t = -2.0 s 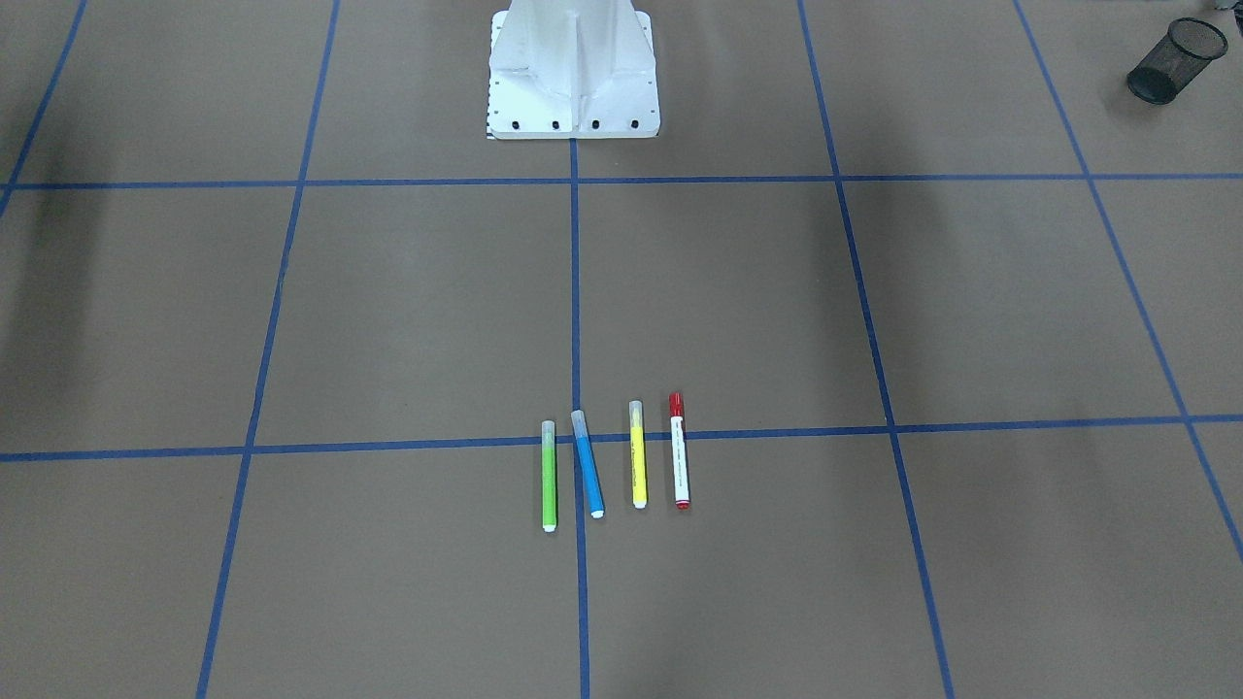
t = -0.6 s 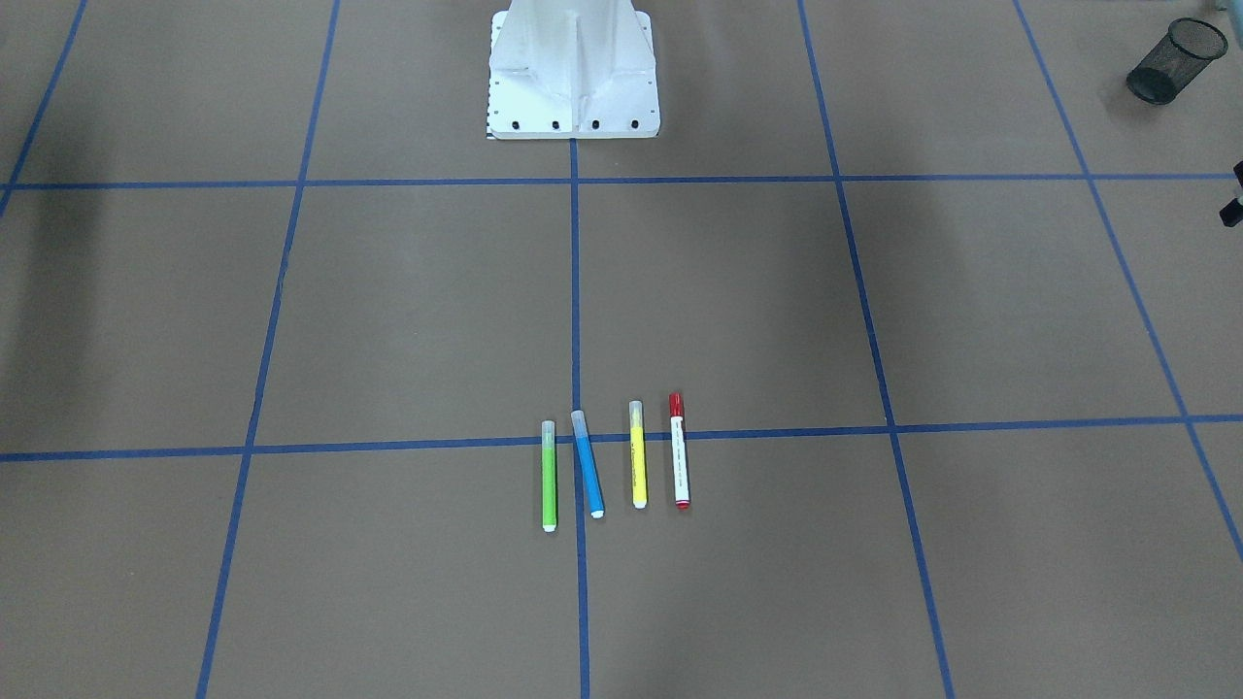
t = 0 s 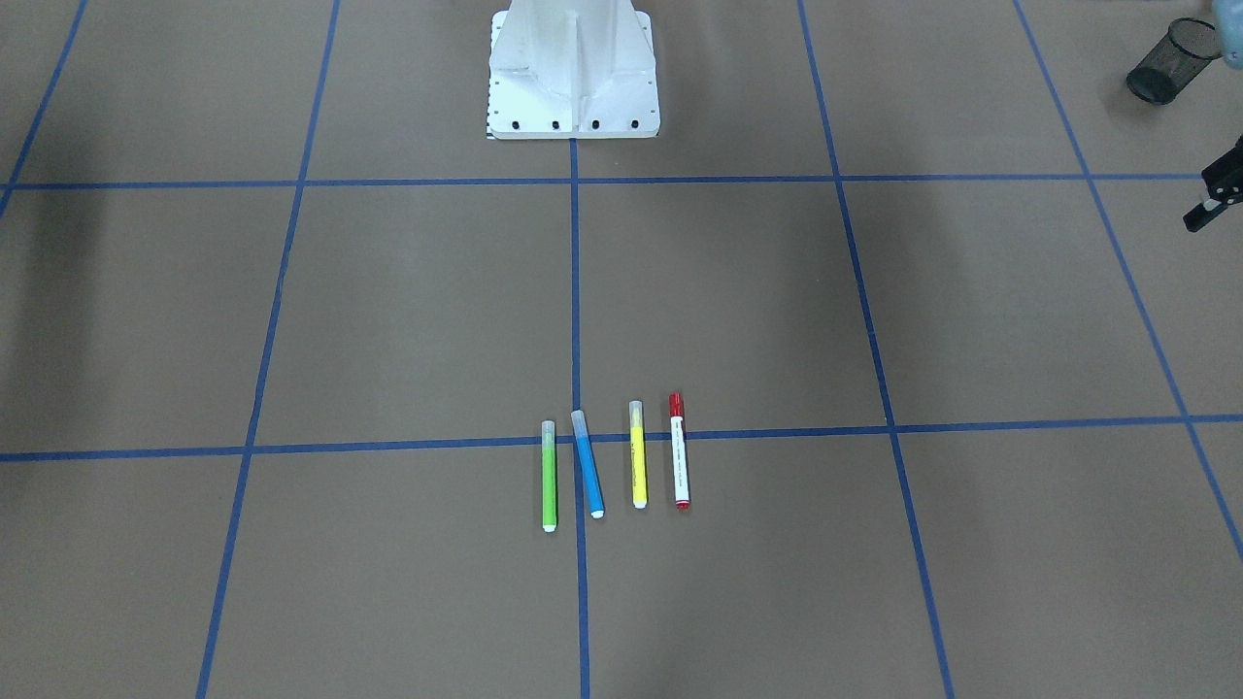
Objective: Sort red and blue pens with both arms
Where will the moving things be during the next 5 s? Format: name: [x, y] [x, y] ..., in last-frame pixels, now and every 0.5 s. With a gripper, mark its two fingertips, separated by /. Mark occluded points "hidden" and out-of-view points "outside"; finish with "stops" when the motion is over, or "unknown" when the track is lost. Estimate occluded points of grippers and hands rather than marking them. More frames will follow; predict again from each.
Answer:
robot's left gripper: outside/[1198, 220] [1121, 276]/[1049, 249] [934, 307]/[864, 290] [794, 345]/[726, 337] [730, 379]/[660, 378] [699, 397]/[644, 395] [696, 402]/[659, 400] [695, 403]/[663, 401] [697, 402]/[665, 401] [697, 401]/[665, 399] [686, 398]/[668, 397]
robot's right gripper: outside outside [3, 333]/outside [86, 351]/outside [92, 351]/[5, 356] stops

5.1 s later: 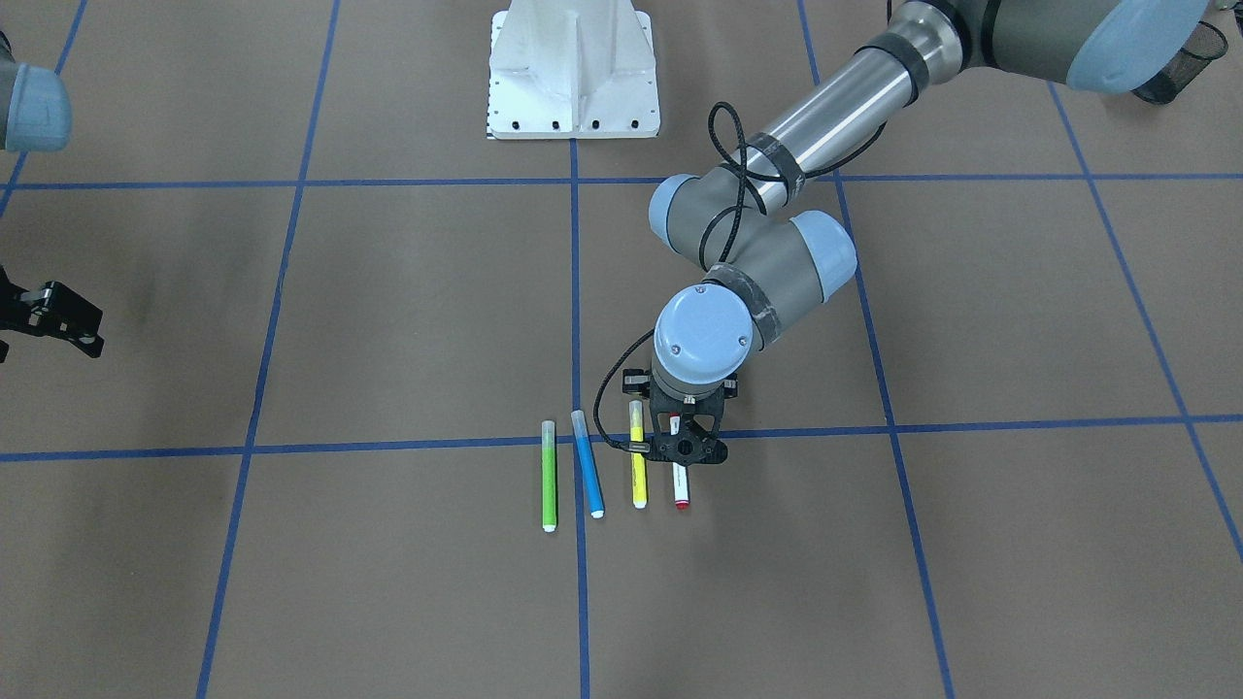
red and white pen: [680, 450] [677, 448] [674, 446] [695, 419] [745, 363] [879, 272] [1025, 180] [1134, 107] [1205, 47] hidden hidden
robot's left gripper: [684, 397]/[668, 397] [683, 396]/[666, 395] [678, 394]/[667, 394] [693, 372]/[681, 371] [778, 287]/[765, 284] [916, 196]/[903, 192] [1065, 125]/[1051, 121] [1185, 38]/[1171, 35] outside outside outside

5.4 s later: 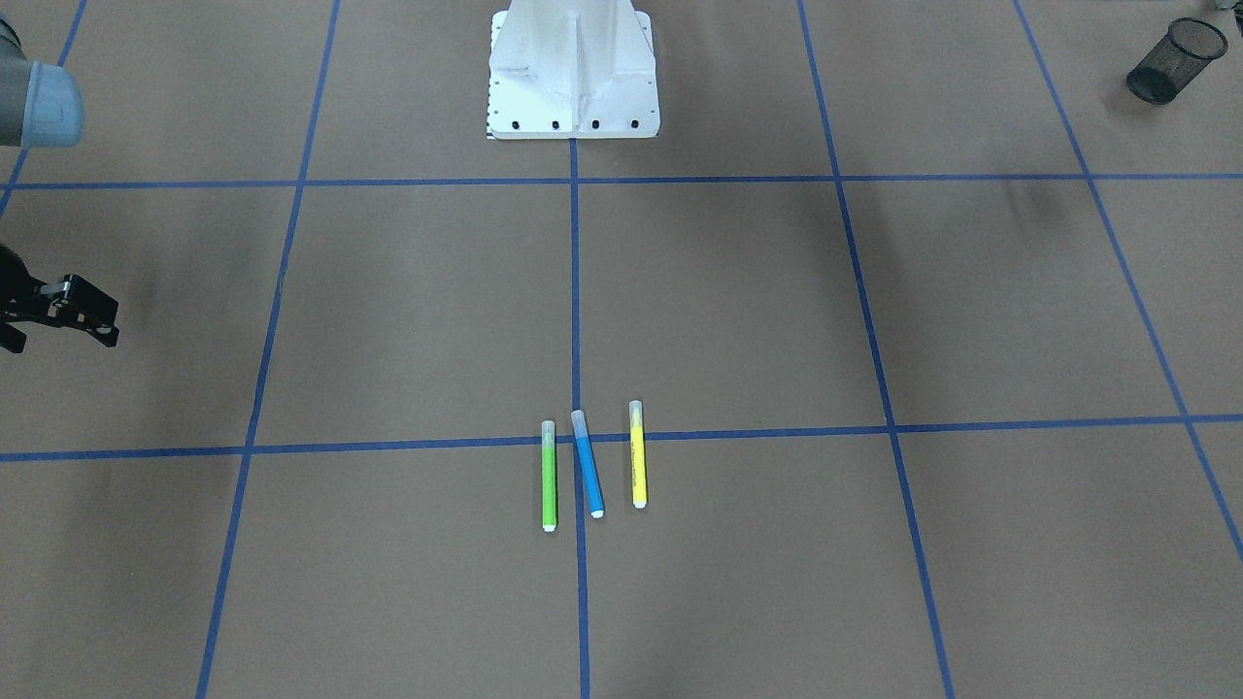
red and white pen: hidden hidden hidden [1220, 11] [1213, 22] [1199, 34] [1184, 46] stops
robot's left gripper: outside outside outside outside outside outside outside outside outside outside outside/[1224, 19]

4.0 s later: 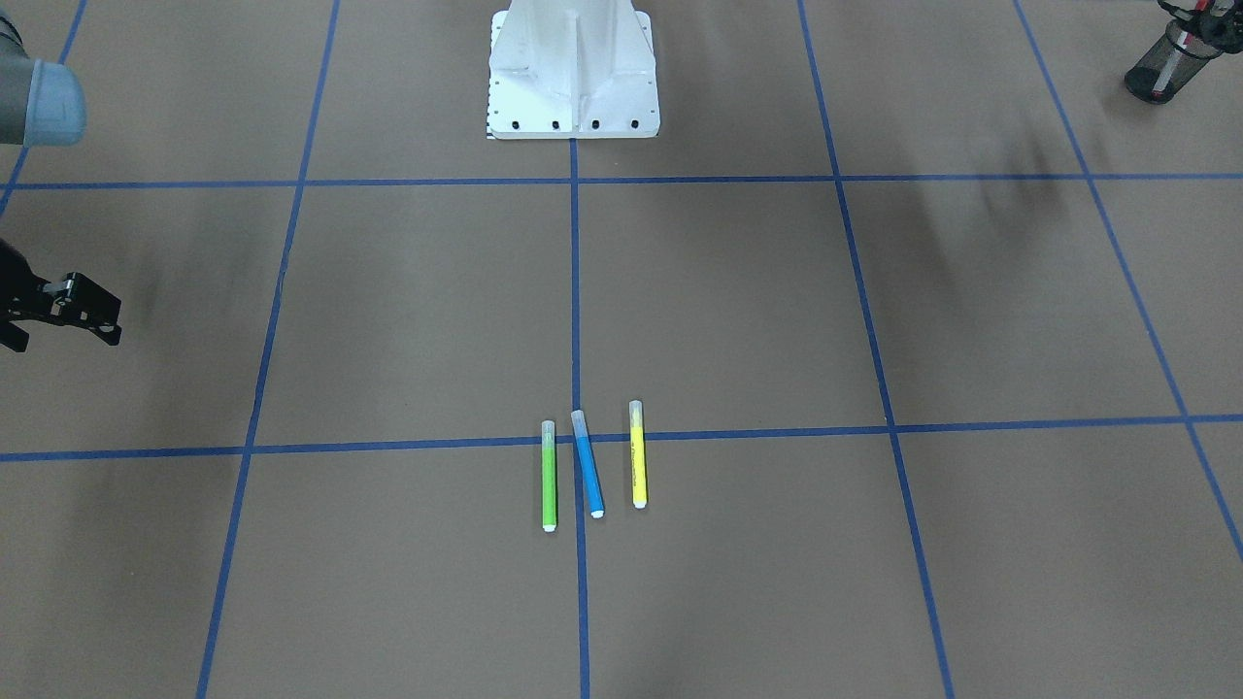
robot's left gripper: outside outside outside/[1222, 15] outside outside outside stops
robot's right gripper: [116, 339]/[31, 345] [117, 339]/[32, 345] [129, 338]/[44, 346] [252, 327]/[173, 337] [417, 305]/[341, 321] [528, 336]/[451, 353] [606, 387]/[528, 402] [597, 408]/[550, 421] [595, 406]/[552, 418] [590, 409]/[554, 420] [593, 412]/[563, 422]

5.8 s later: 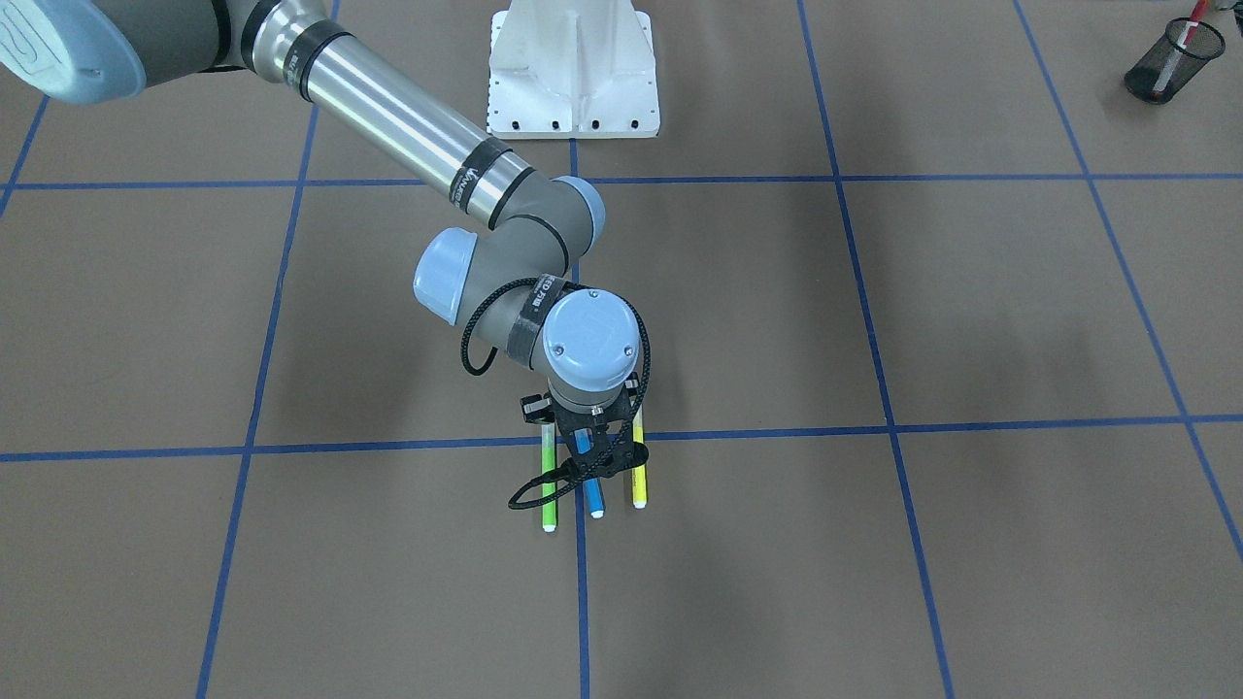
blue pen: [587, 464] [587, 464] [587, 464] [589, 464] [590, 464] [601, 461] [592, 438] [507, 386] [353, 330] [200, 273] [64, 223]
robot's right gripper: [591, 413]/[565, 419] [592, 412]/[567, 417] [590, 412]/[568, 417] [586, 414]/[567, 418] [582, 415]/[570, 418] [603, 414]/[591, 417] [593, 387]/[579, 390] [513, 331]/[499, 335] [361, 295]/[347, 300] [212, 259]/[197, 265] [39, 178]/[25, 184]

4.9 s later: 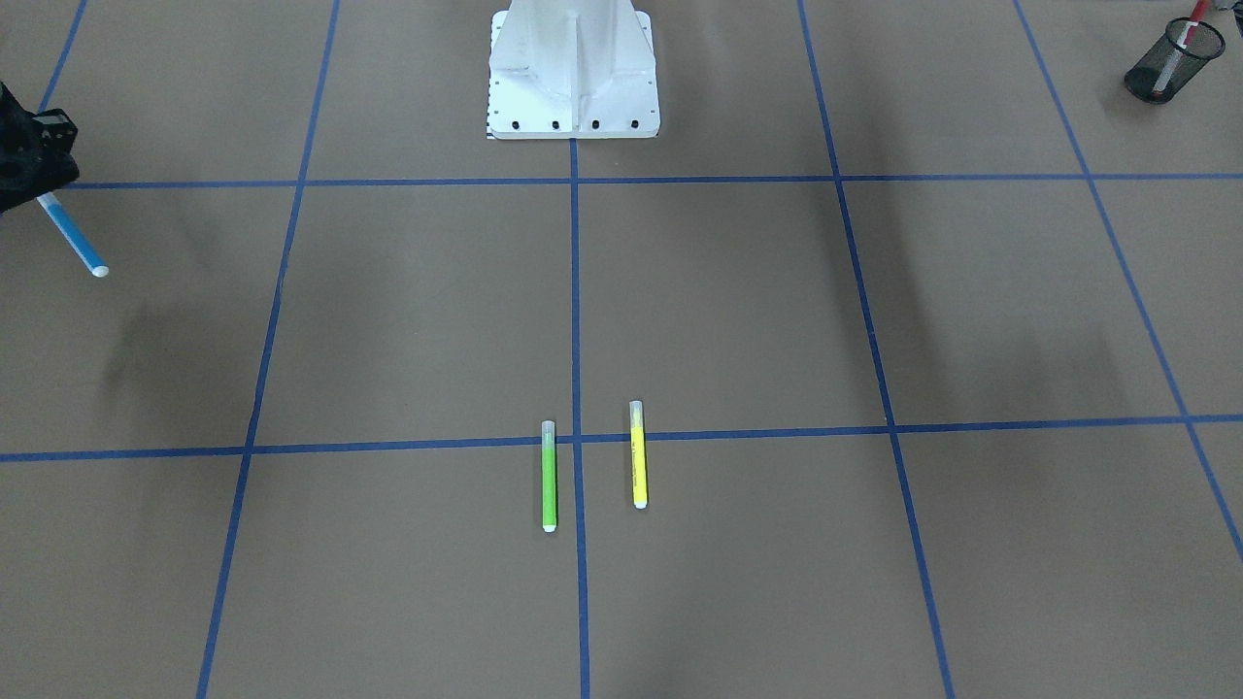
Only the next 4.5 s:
robot's right gripper: [56, 189]/[42, 196] outside outside outside outside outside outside outside outside outside

